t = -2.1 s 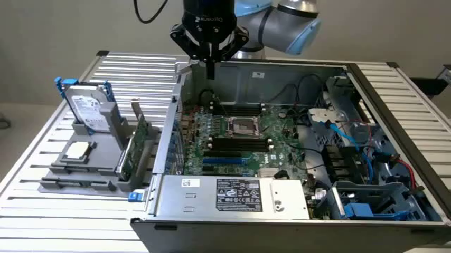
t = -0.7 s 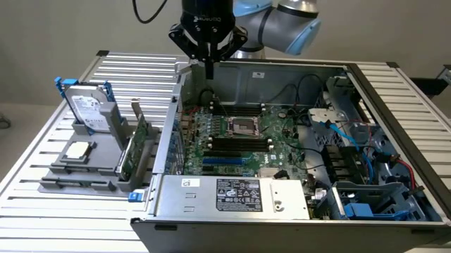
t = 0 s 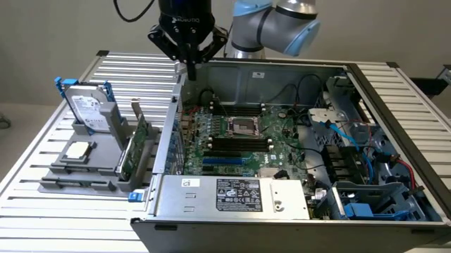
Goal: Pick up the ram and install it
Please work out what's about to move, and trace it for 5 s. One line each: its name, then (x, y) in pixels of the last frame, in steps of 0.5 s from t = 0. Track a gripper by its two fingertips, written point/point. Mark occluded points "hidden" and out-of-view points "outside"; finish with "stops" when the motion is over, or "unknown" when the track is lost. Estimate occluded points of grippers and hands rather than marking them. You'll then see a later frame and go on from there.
gripper: (194, 77)/(193, 77) (181, 80)/(181, 80) (170, 85)/(170, 85) (157, 87)/(157, 87) (145, 90)/(144, 90) (132, 92)/(131, 92) (119, 95)/(118, 95) (106, 98)/(105, 98) (94, 102)/(94, 102) (87, 108)/(86, 108) (81, 114)/(80, 114)

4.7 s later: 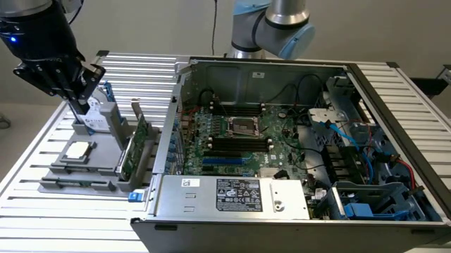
gripper: (84, 111)/(84, 111) (78, 115)/(78, 115) (77, 116)/(77, 116) (75, 118)/(75, 118) (72, 120)/(71, 120) (68, 123)/(68, 123) (65, 126)/(64, 126) (62, 128)/(61, 128) stops

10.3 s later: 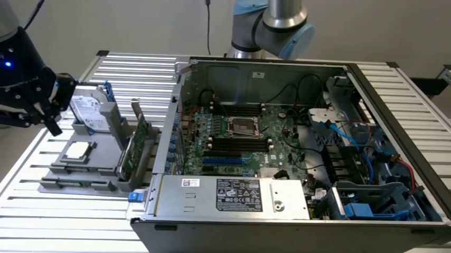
gripper: (56, 132)/(56, 132) (56, 133)/(55, 133) (56, 133)/(55, 133) (55, 133)/(55, 134) (55, 134)/(55, 134) (55, 134)/(55, 135) (55, 135)/(55, 135) (55, 135)/(55, 135) (55, 135)/(55, 136) (55, 134)/(53, 137) (58, 130)/(50, 141)

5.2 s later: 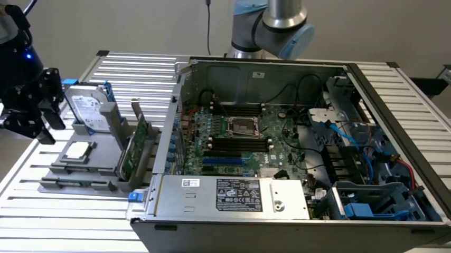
gripper: (59, 129)/(49, 143) (60, 133)/(51, 147) (62, 137)/(54, 151) (65, 140)/(57, 154) (67, 144)/(60, 158) (69, 147)/(62, 161) (70, 152)/(62, 166) (71, 157)/(63, 171) (71, 160)/(64, 175) (72, 164)/(65, 178) (74, 166)/(67, 181)

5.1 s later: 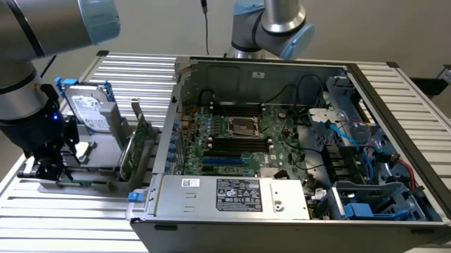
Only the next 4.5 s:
gripper: (74, 167)/(67, 181) (76, 169)/(69, 184) (77, 172)/(71, 186) (79, 174)/(73, 189) (82, 177)/(76, 191) (83, 178)/(77, 192) stops

